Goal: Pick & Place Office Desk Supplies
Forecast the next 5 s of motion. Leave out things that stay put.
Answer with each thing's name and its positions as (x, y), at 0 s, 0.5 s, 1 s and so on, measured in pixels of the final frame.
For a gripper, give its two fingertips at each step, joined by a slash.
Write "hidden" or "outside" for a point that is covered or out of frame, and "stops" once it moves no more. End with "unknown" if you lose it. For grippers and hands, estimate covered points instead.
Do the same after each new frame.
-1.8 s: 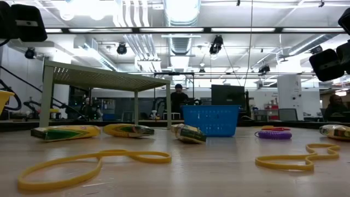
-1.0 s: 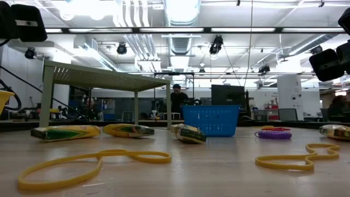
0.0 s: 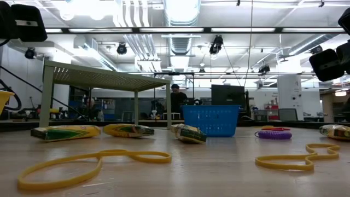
robot's left gripper: outside outside outside outside outside outside outside (114, 75)/(102, 64) (129, 109)/(117, 101) (123, 135)/(108, 131) (110, 157)/(90, 157)

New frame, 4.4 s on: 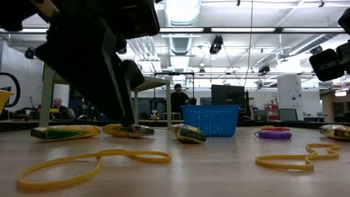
yellow rubber band: (94, 166) (98, 165) (101, 165) (109, 163) (112, 127) (90, 46) (28, 38) hidden hidden hidden hidden
robot's left gripper: (128, 126)/(116, 121) (109, 157)/(89, 156) (117, 156)/(105, 157) (110, 154)/(110, 154) (110, 84)/(110, 84) outside outside outside outside outside outside

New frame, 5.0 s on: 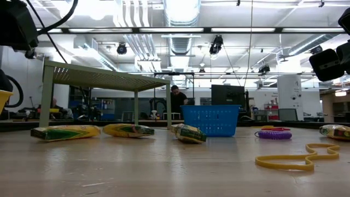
robot's right gripper: (349, 69)/(348, 69) (349, 69)/(348, 69) (349, 69)/(348, 69) (349, 69)/(348, 69) (349, 69)/(348, 69) (349, 69)/(348, 69) (349, 69)/(348, 69) (348, 69)/(348, 69) (347, 65)/(347, 65) outside outside

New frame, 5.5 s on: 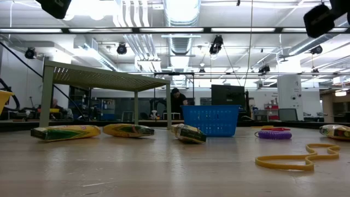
yellow rubber band: (300, 158) (300, 158) (300, 158) (300, 158) (300, 158) (300, 158) (300, 157) (301, 157) (270, 128) (219, 80) (166, 43)
robot's right gripper: outside (321, 3)/(320, 3) (311, 36)/(311, 36) (337, 69)/(330, 71) outside/(319, 107) (339, 139)/(289, 130) outside/(301, 153) (321, 160)/(308, 156) (306, 150)/(306, 150) (234, 65)/(234, 65) outside

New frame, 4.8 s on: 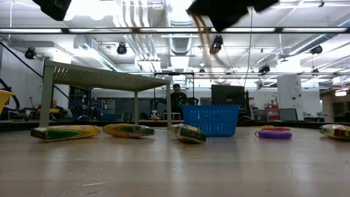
yellow rubber band: (209, 48) (101, 36) (1, 50) hidden hidden hidden hidden hidden hidden hidden hidden
robot's right gripper: (191, 10)/(191, 10) outside outside outside outside outside outside outside outside outside outside

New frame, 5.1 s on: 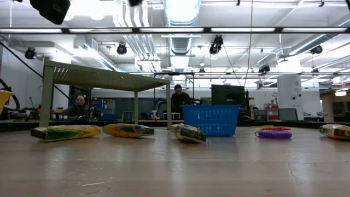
red rubber band: (276, 129) (276, 129) (276, 129) (276, 129) (276, 129) (276, 129) (276, 129) (275, 129) (269, 121) (253, 102) (243, 90)
robot's right gripper: outside (192, 12)/(192, 16) (219, 53)/(220, 55) (247, 90)/(249, 91) (266, 103)/(274, 104) (273, 119)/(280, 120) (280, 132)/(286, 132) (282, 131)/(282, 131) (268, 115)/(268, 115) (249, 82)/(249, 82) (235, 59)/(235, 59)

